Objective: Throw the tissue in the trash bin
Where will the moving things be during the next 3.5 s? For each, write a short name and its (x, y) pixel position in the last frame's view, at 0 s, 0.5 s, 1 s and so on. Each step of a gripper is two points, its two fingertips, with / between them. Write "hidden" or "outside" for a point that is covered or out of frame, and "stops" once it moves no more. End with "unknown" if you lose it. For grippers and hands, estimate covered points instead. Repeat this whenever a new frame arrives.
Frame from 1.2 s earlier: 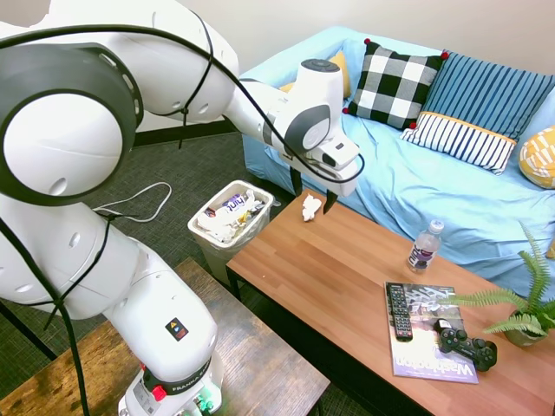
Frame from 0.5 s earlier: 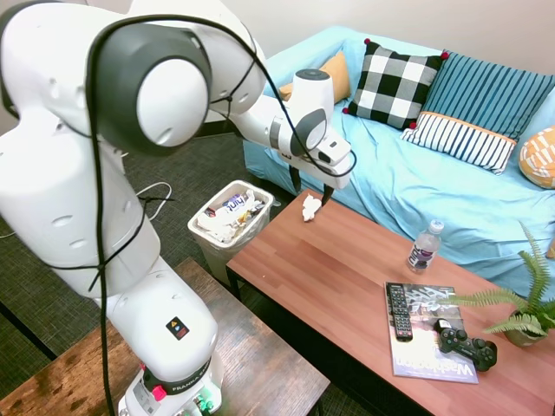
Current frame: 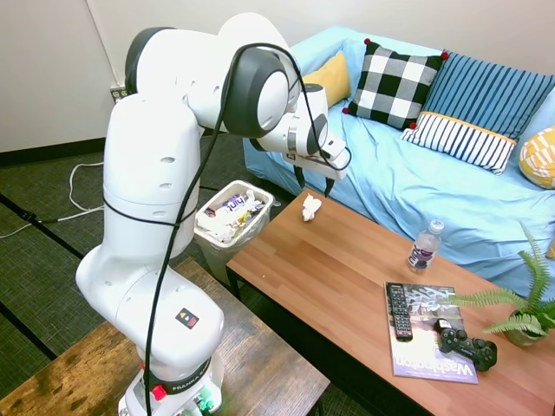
crumpled white tissue: (310, 207) (310, 207) (310, 207) (311, 207) (313, 208) (306, 195) (273, 182) (248, 182)
robot gripper with black fingers: (303, 186)/(326, 197) (301, 196)/(323, 206) (302, 206)/(322, 214) (306, 207)/(320, 213) (310, 208)/(318, 211) (304, 194)/(309, 195) (271, 180)/(276, 182) (246, 180)/(251, 182)

